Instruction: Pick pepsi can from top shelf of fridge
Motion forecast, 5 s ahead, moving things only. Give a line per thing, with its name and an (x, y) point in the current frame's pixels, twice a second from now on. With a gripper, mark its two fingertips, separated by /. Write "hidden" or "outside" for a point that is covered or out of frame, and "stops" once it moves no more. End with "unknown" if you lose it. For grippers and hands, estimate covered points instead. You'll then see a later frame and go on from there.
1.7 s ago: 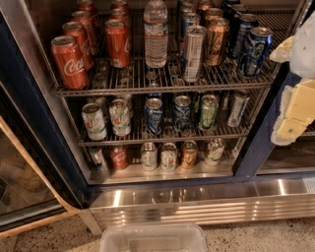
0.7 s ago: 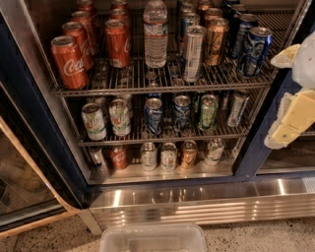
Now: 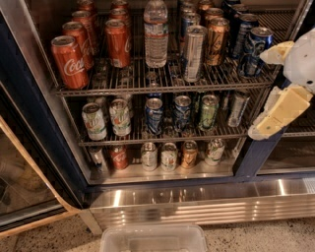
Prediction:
robot gripper with yellow fingers: (251, 135)/(260, 56) (235, 145)/(256, 65) (220, 144)/(252, 65) (209, 138)/(250, 64) (203, 137)/(253, 69) (197, 124)/(260, 69) (193, 114)/(262, 67) (194, 108)/(265, 66) (196, 101)/(269, 67) (199, 94)/(272, 65) (208, 85)/(271, 63)

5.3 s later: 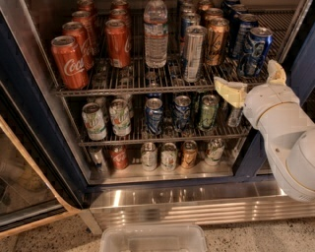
robot gripper with yellow fingers: (215, 80)/(270, 62) (218, 72)/(276, 54) (222, 63)/(277, 46) (225, 57)/(273, 42) (226, 56)/(273, 42) (227, 55)/(273, 41) (228, 54)/(273, 41) (227, 55)/(274, 42) (222, 57)/(275, 42) (228, 55)/(272, 43) (236, 51)/(269, 44)

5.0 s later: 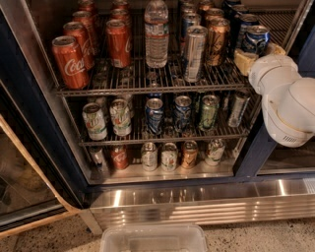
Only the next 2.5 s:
blue Pepsi can: (253, 50) (253, 51) (253, 52) (261, 60) (262, 64) (260, 71)
robot gripper with yellow fingers: (236, 51)/(269, 44) (236, 52)/(269, 44) (235, 53)/(270, 45) (241, 62)/(279, 53) (240, 67)/(281, 57) (238, 77)/(279, 61)

